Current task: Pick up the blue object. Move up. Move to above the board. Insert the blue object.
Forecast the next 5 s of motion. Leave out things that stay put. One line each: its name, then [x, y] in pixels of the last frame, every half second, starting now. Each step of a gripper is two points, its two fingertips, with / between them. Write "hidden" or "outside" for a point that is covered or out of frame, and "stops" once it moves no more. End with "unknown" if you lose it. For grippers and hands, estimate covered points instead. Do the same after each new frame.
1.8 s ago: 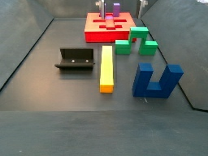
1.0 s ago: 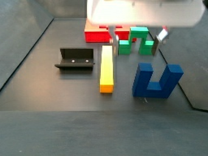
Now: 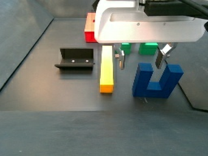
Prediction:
blue U-shaped block: [157, 81] [157, 81] [157, 81] [156, 80] [154, 79] [153, 78] [153, 77] [160, 63] [174, 28] [168, 11] [159, 1]
gripper: [122, 66]/[155, 66] [122, 68]/[155, 69] [123, 73]/[155, 73] [124, 75]/[156, 75] [131, 75]/[146, 75] [131, 74]/[146, 74] [131, 72]/[145, 72] [134, 63]/[149, 64] [144, 22]/[164, 23] outside outside

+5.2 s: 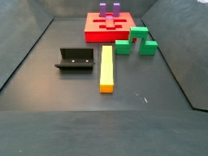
blue U-shaped block: hidden hidden hidden hidden [111, 0] [107, 2] [106, 7] [108, 8] [109, 11] [110, 14] [112, 16]
gripper: outside outside outside outside outside outside outside [93, 0]/[102, 1] [95, 5]/[104, 6] [97, 8]/[105, 9] [99, 10]/[108, 11]

